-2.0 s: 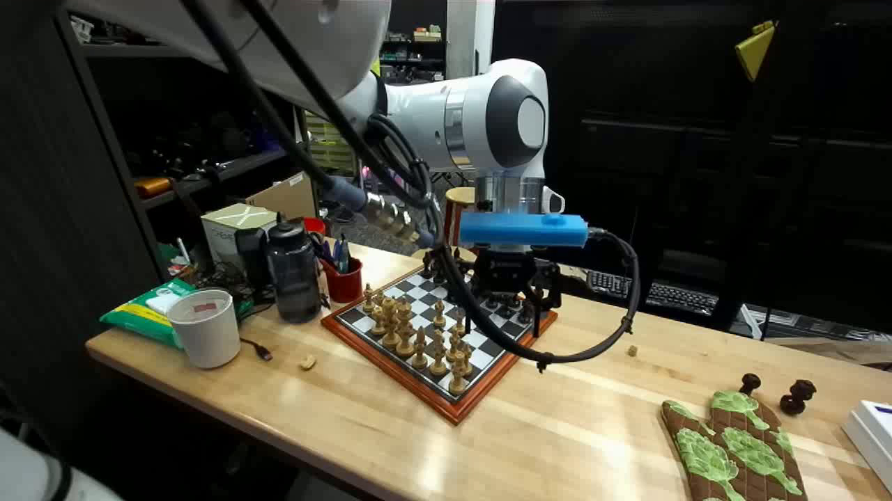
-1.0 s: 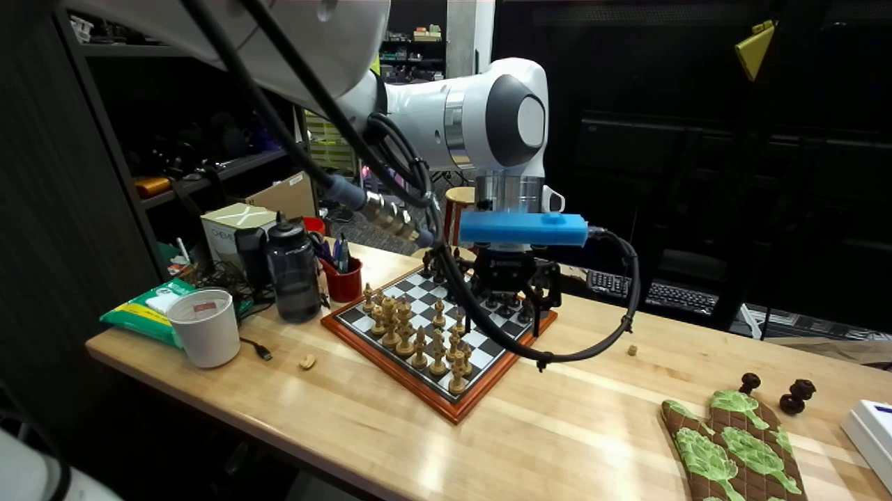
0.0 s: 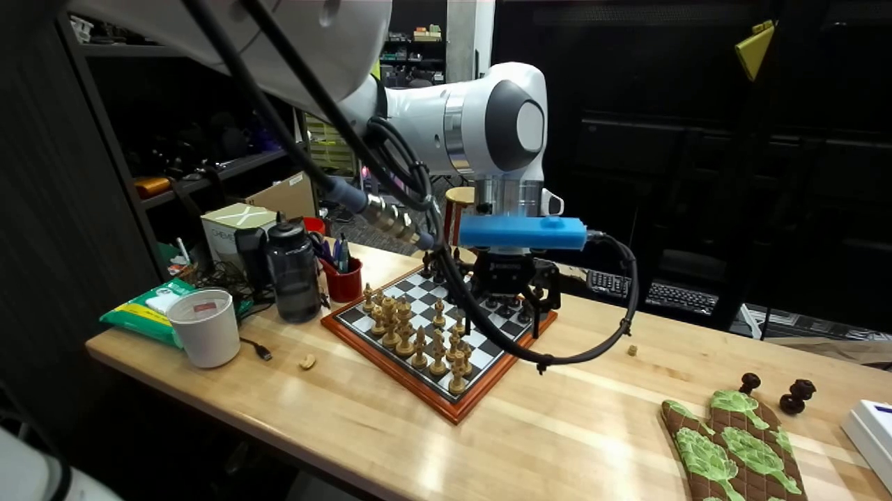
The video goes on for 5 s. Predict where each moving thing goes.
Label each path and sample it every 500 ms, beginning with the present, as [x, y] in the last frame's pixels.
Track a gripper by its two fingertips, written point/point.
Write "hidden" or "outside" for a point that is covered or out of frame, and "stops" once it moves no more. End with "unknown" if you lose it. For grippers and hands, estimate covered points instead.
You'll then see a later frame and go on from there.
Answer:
gripper: [532, 338]/[471, 335] [538, 344]/[481, 344] [523, 374]/[467, 374] [471, 349]/[419, 348] [447, 337]/[397, 331] [450, 341]/[401, 334] [460, 343]/[410, 340] [463, 344]/[412, 349] stops

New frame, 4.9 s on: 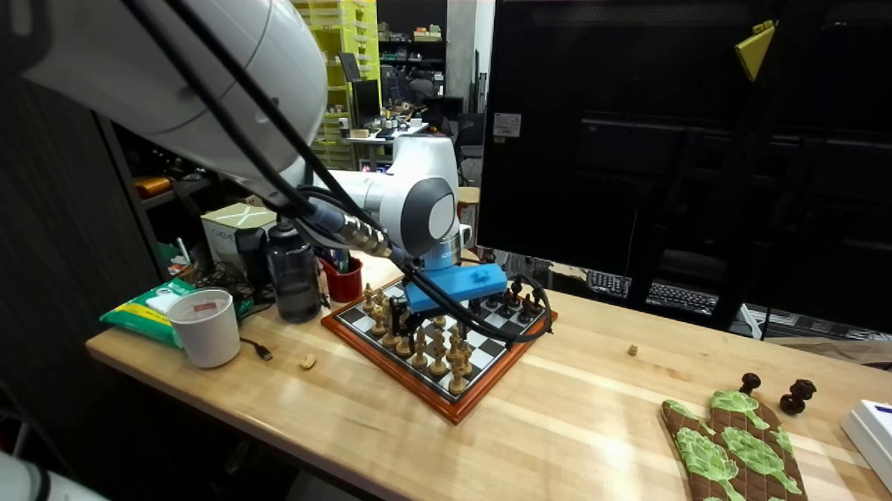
light wooden chess knight: [438, 359] [438, 359] [438, 359] [440, 359] [442, 359] [442, 356] [444, 347] [446, 337] [447, 327] [454, 314] [458, 306]
gripper: [461, 338]/[415, 350] [460, 345]/[420, 356] [456, 345]/[425, 353] [447, 345]/[439, 348] [446, 345]/[440, 347] [447, 343]/[440, 345] [448, 336]/[441, 338] [449, 323]/[442, 325] [452, 315]/[444, 317] [457, 301]/[449, 303] [462, 291]/[454, 292]

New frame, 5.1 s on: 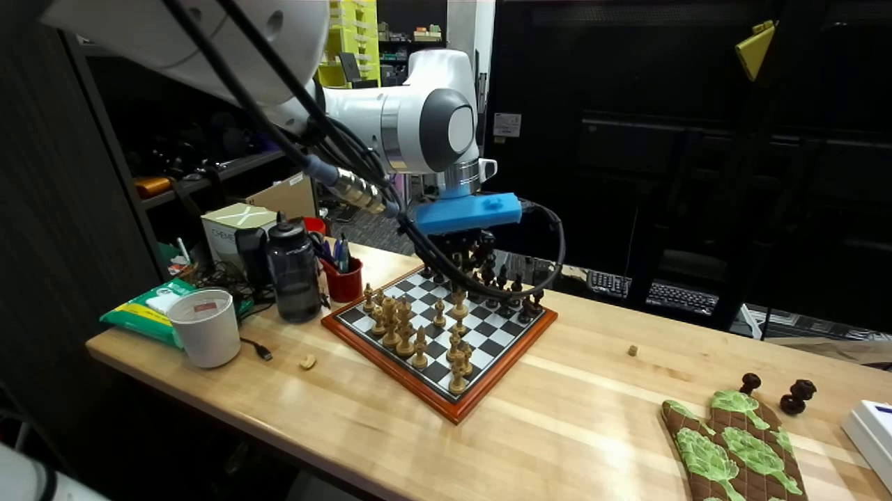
light wooden chess knight: [459, 303] [461, 299] [467, 299] [476, 304] [483, 308] [490, 311] [498, 313] [503, 317] [504, 322] stops
gripper: [463, 290]/[456, 291] [466, 286]/[458, 287] [471, 287]/[465, 288] [482, 294]/[475, 294] [490, 296]/[483, 296] [496, 300]/[489, 300] [504, 301]/[497, 301] [511, 305]/[504, 305] [510, 312]/[504, 311] [509, 318]/[503, 317] [517, 318]/[495, 314]

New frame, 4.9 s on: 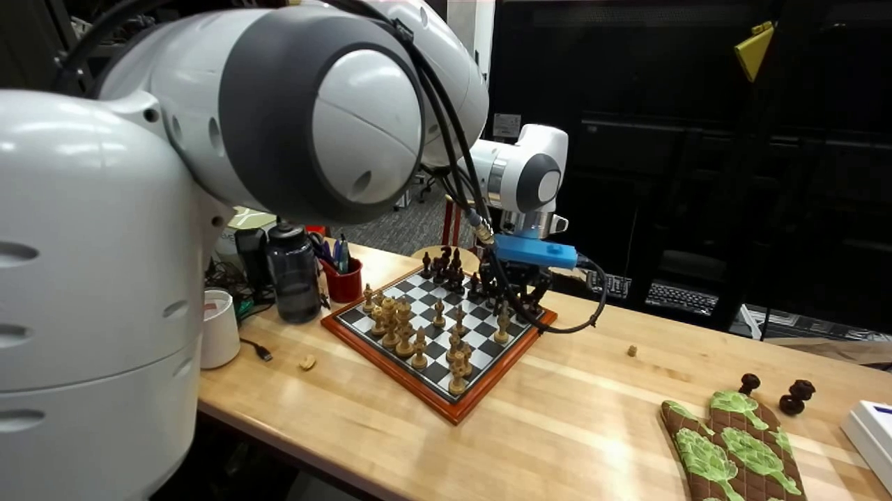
gripper: [516, 318]/[496, 315] [527, 313]/[486, 306] [521, 301]/[477, 295] [507, 302]/[463, 298] [496, 300]/[451, 301] [482, 300]/[437, 302] [474, 295]/[427, 300] [455, 299]/[407, 308] [440, 309]/[395, 321] [427, 316]/[386, 333] [422, 319]/[382, 340]

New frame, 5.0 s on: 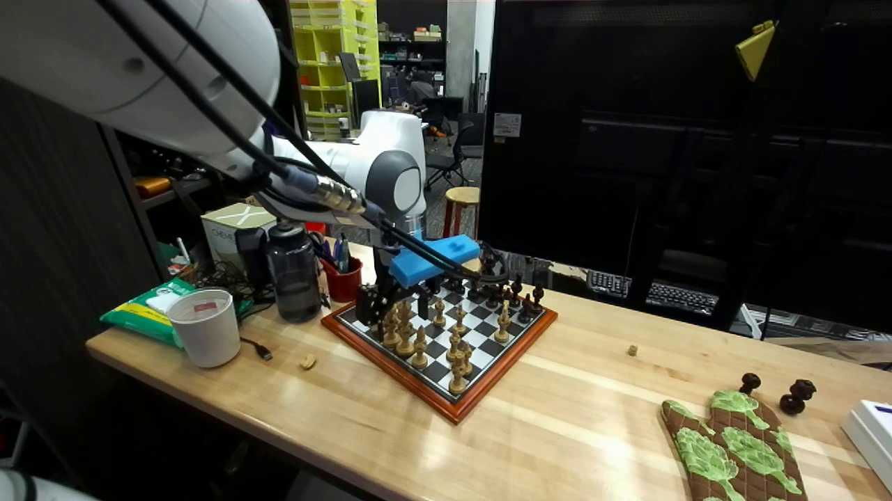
gripper: [422, 319]/[382, 340] [422, 318]/[384, 341] [423, 308]/[387, 332] [423, 300]/[387, 324] [416, 290]/[382, 315] [418, 288]/[384, 312] [421, 290]/[389, 313] [421, 293]/[394, 311] [421, 295]/[395, 312] [422, 298]/[396, 315] [421, 306]/[400, 318]

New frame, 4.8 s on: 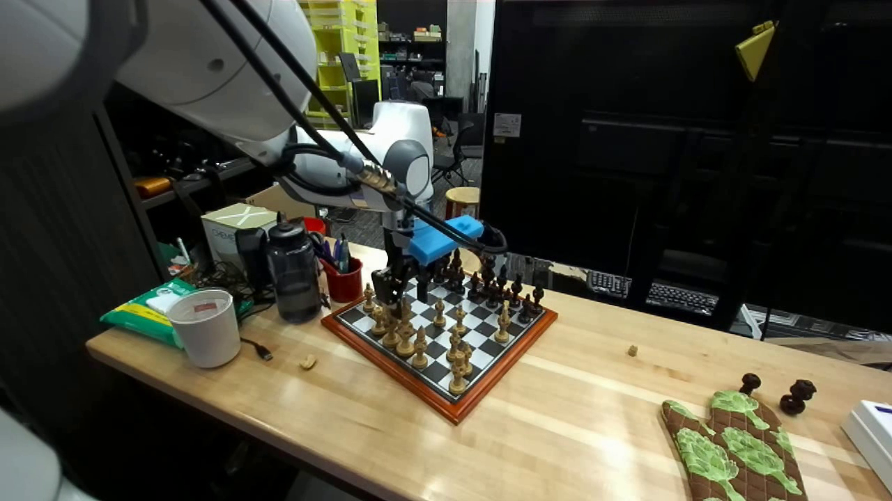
tall light wooden chess piece: [404, 333] [405, 332] [406, 330] [407, 327] [412, 317] [419, 302] [420, 295] [420, 288] [425, 281] [434, 280] [445, 281]
gripper: [422, 302]/[398, 317] [419, 307]/[402, 318] [416, 309]/[405, 315] [417, 307]/[406, 314] [422, 298]/[411, 305] [430, 282]/[418, 288] [430, 276]/[416, 281] [431, 271]/[416, 274] [436, 262]/[421, 265] [446, 262]/[431, 264] [458, 260]/[443, 262]

